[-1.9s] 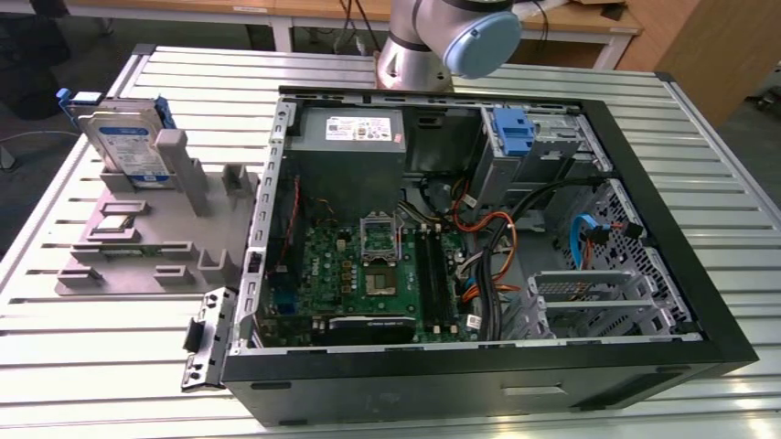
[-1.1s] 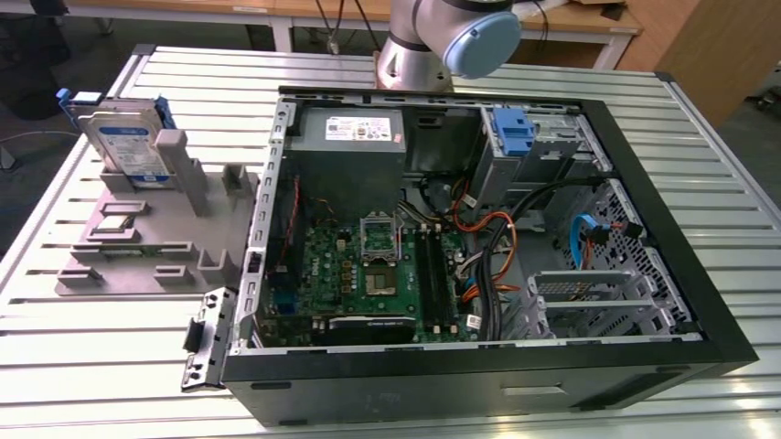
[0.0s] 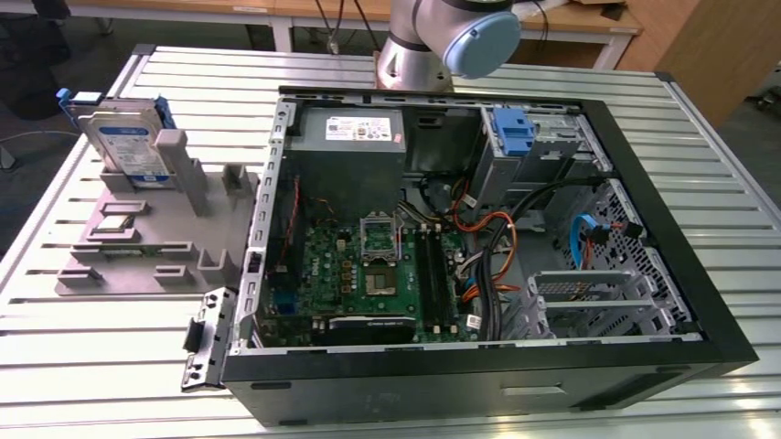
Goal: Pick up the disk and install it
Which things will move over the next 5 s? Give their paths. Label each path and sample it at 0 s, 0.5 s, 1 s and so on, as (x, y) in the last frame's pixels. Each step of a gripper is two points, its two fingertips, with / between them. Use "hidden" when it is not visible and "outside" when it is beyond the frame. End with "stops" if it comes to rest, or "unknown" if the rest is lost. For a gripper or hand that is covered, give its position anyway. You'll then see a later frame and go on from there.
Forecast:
gripper: (58, 18)/(58, 19) (59, 20)/(59, 20) (61, 22)/(61, 22) (64, 26)/(64, 26) (66, 29)/(66, 29) (68, 31)/(68, 32) (74, 32)/(74, 32) (78, 39)/(78, 39) (81, 43)/(81, 43) stops

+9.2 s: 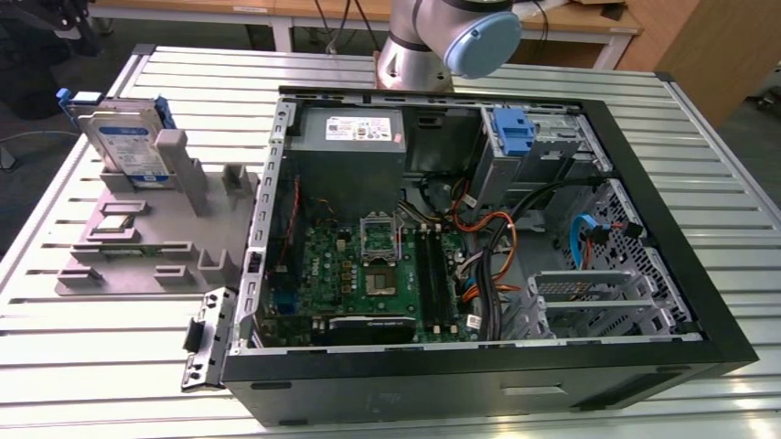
gripper: (91, 55)/(91, 55) (92, 58)/(92, 58) (95, 63)/(95, 63) (96, 64)/(95, 64) (98, 69)/(98, 69) (98, 71)/(98, 71) (99, 75)/(99, 75) (100, 77)/(100, 77) (101, 78)/(101, 78) stops

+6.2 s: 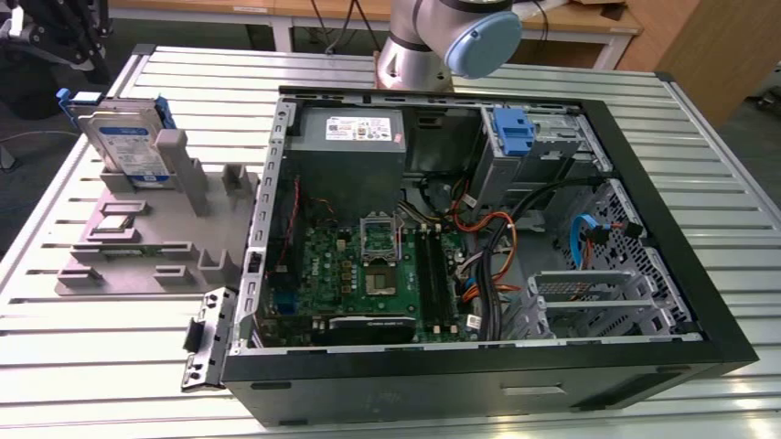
gripper: (103, 84)/(103, 84) (104, 86)/(104, 86) (106, 90)/(106, 90) (107, 91)/(107, 91) (107, 91)/(106, 91) (107, 91)/(106, 91) (112, 85)/(101, 97) (115, 79)/(96, 101) stops

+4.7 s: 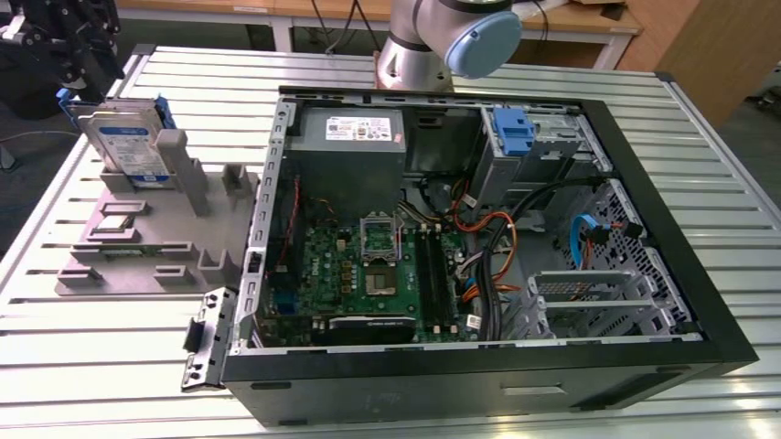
gripper: (115, 79)/(95, 101) (117, 81)/(97, 104) (117, 82)/(98, 105) (119, 83)/(99, 106) (120, 85)/(100, 108) (121, 86)/(101, 109) (122, 89)/(103, 112) stops

